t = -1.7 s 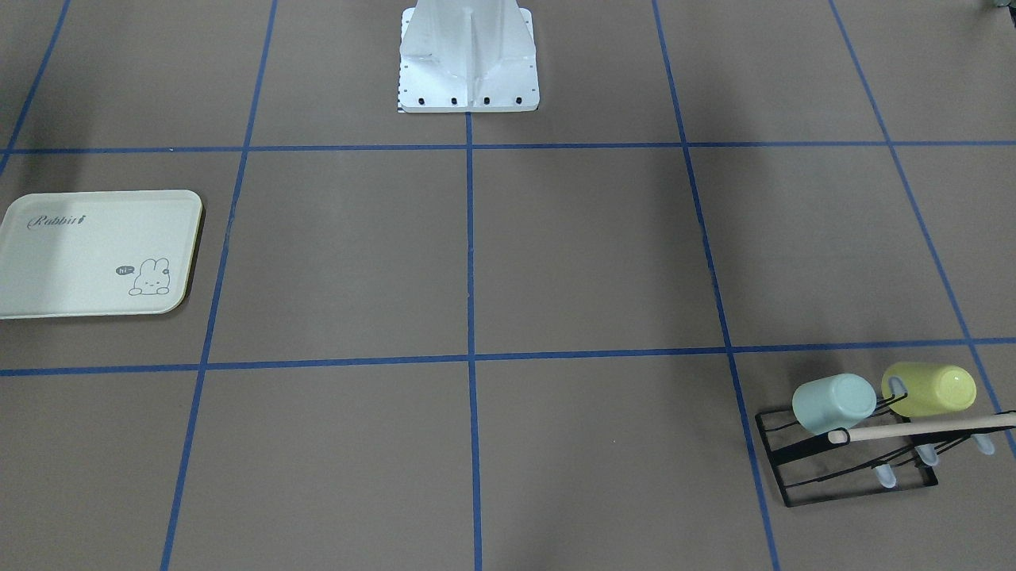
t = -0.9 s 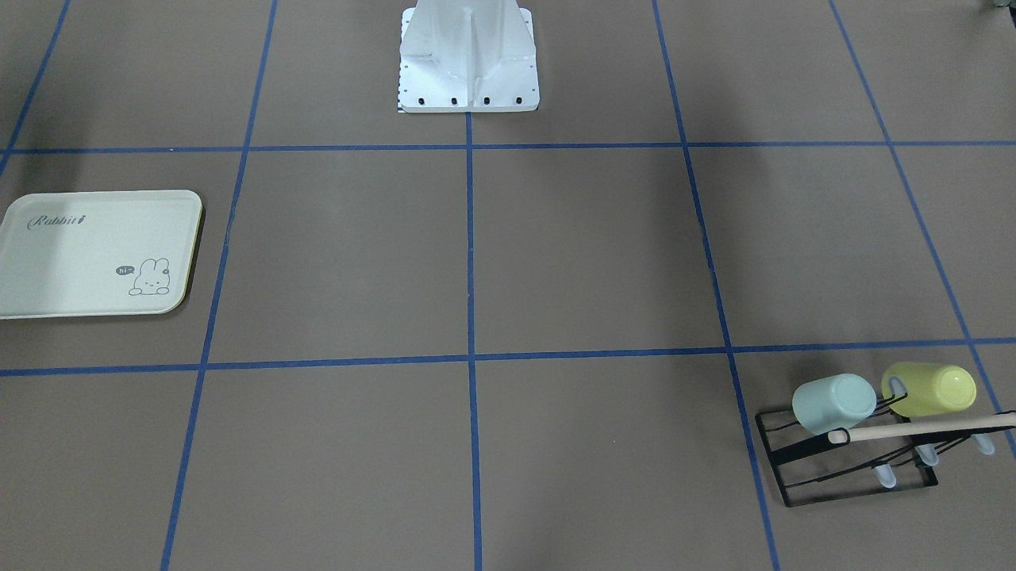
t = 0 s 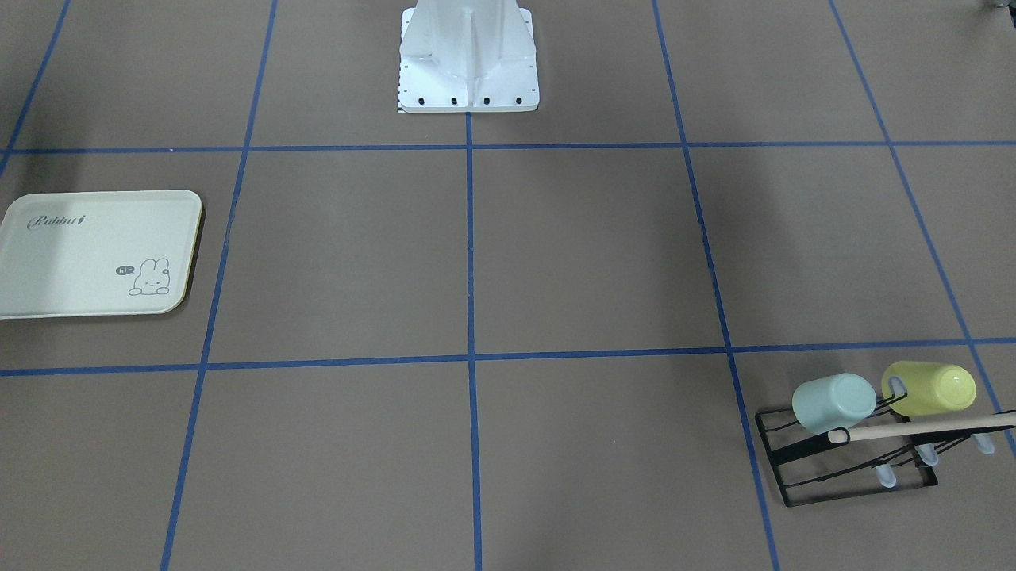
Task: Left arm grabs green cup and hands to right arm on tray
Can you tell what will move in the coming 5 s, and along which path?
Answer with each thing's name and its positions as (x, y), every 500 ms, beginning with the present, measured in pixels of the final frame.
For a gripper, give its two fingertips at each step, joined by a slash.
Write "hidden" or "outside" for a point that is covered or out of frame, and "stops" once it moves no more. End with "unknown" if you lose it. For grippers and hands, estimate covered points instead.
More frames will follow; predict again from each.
robot's left gripper: outside outside (998, 349)/(917, 319) (936, 389)/(855, 366) (913, 407)/(834, 389) (889, 407)/(815, 389) (875, 402)/(803, 385) (886, 410)/(813, 394) (888, 411)/(815, 396) (886, 410)/(812, 394) (869, 407)/(807, 393)

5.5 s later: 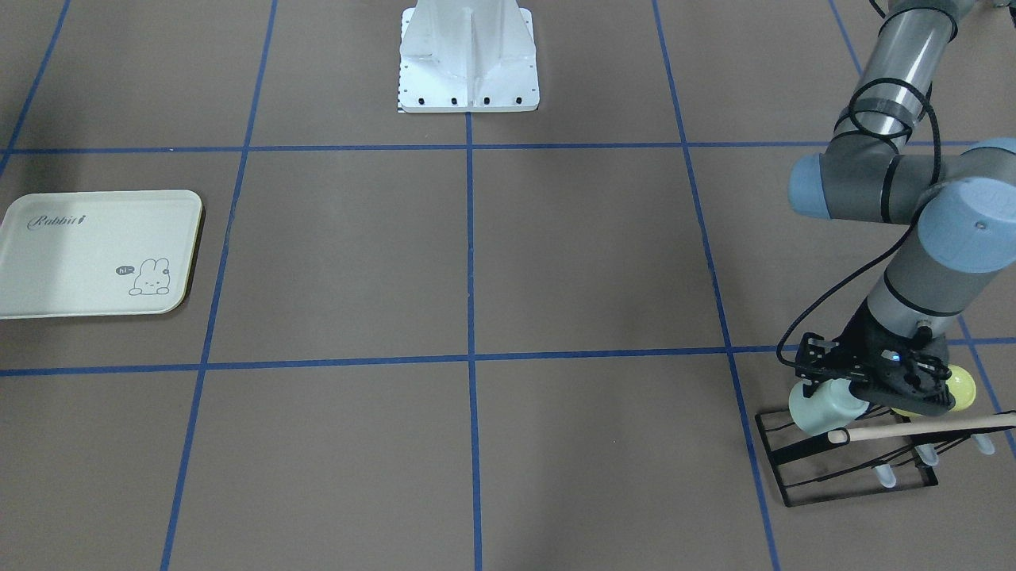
pale green cup: (829, 404) (845, 400) (833, 372) (802, 332) (753, 288) (640, 236) (527, 184) (479, 141) (451, 110) (429, 92) (408, 75)
robot's left gripper: (860, 406)/(808, 393) (875, 409)/(820, 393) (914, 384)/(857, 365) (903, 338)/(845, 320) (779, 291)/(731, 273) (632, 245)/(591, 222) (545, 195)/(510, 165) (503, 151)/(474, 112) (470, 125)/(441, 83) (437, 103)/(410, 59) (424, 90)/(396, 44)
robot's right gripper: outside outside outside outside outside outside (18, 185)/outside (44, 150)/(24, 195) (102, 106)/(100, 166) (180, 40)/(200, 116) outside/(274, 74)

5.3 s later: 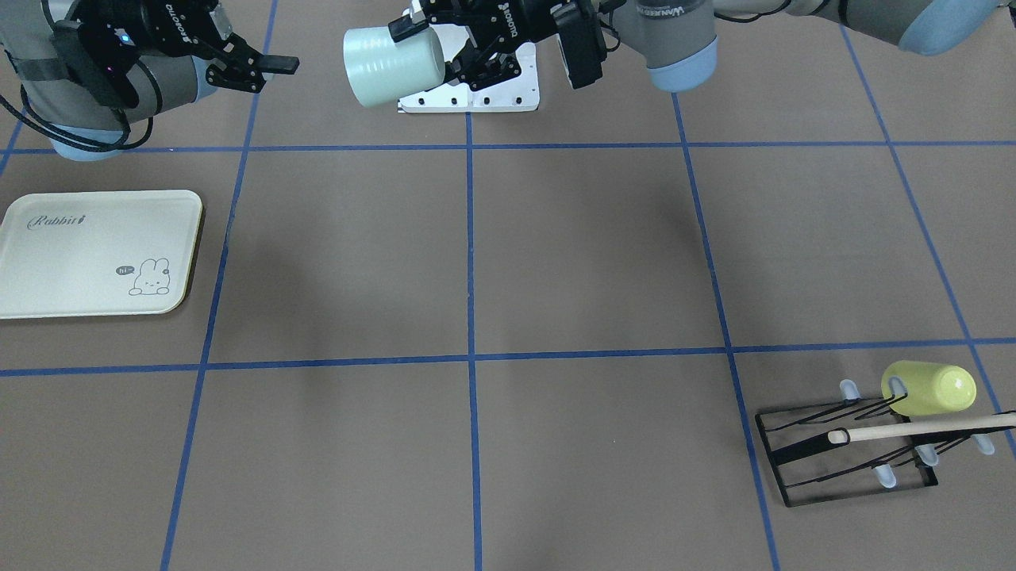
pale green cup: (394, 63) (388, 49) (384, 38) (383, 36) (382, 34) (381, 35) (380, 37) (379, 37) (377, 34) stops
robot's left gripper: (419, 85)/(392, 40) (411, 70)/(384, 26) (408, 58)/(380, 13) (404, 56)/(377, 11) (405, 58)/(378, 13) (406, 59)/(379, 14) (406, 61)/(378, 17) (405, 63)/(377, 19) (402, 58)/(375, 14) (401, 55)/(374, 11) (400, 49)/(373, 4)
robot's right gripper: outside/(296, 63) outside/(332, 58) outside/(337, 59) outside/(336, 54) outside/(321, 49) outside/(293, 45) outside/(297, 23) outside/(324, 17) outside/(337, 19) outside/(347, 15) outside/(351, 19)

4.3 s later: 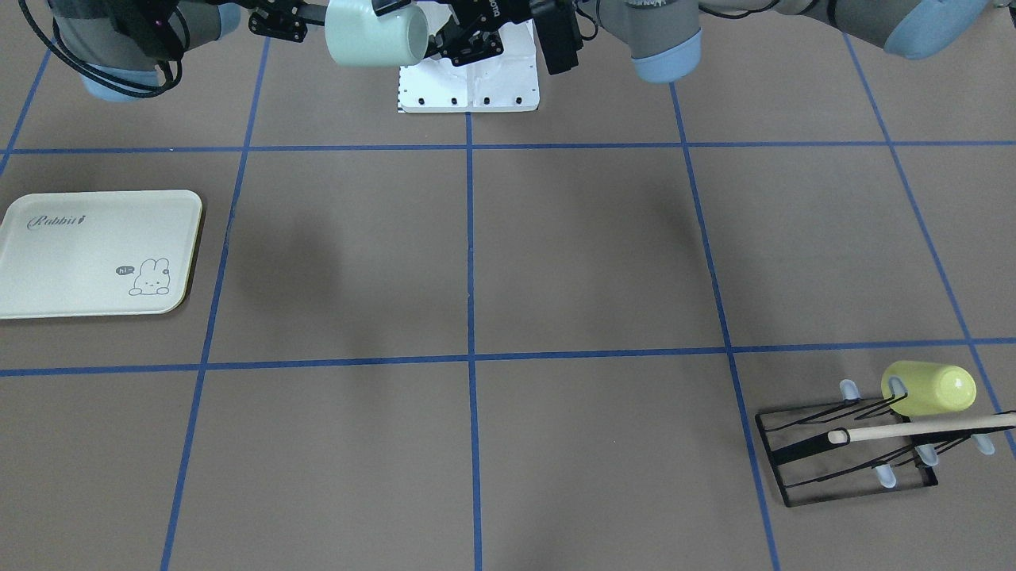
pale green cup: (376, 32) (374, 31) (371, 30) (369, 29) (327, 78) (282, 132) (237, 187) (152, 236) (79, 243) (17, 239) (40, 235)
robot's left gripper: (402, 57)/(374, 12) (400, 52)/(373, 7) (399, 47)/(372, 2) (400, 48)/(372, 1) (423, 66)/(385, 1) (458, 89)/(419, 27) (497, 152)/(448, 107) (586, 226)/(524, 205) (694, 260)/(627, 243) (861, 262)/(788, 247) outside/(945, 224)
robot's right gripper: outside/(341, 17) outside/(349, 18) outside/(355, 17) outside/(355, 4) (348, 1)/(349, 3) (331, 66)/(331, 68) (251, 169)/(251, 170) (154, 233)/(153, 233) (88, 244)/(86, 244) (28, 232)/(26, 232) (20, 223)/(18, 222)

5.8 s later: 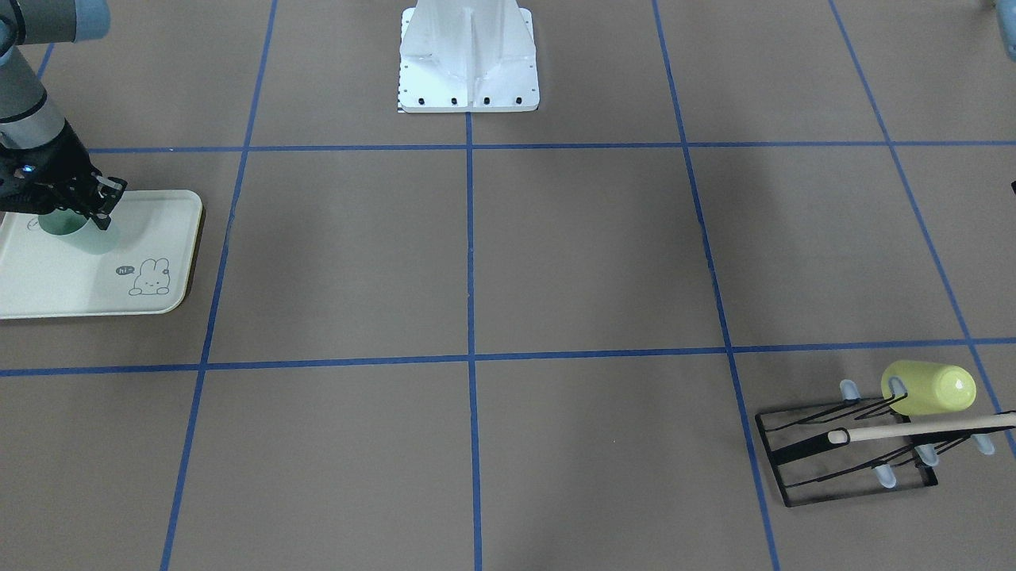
robot's right gripper: (105, 226)/(103, 226) (124, 238)/(99, 237) (103, 239)/(37, 237) outside outside outside stops

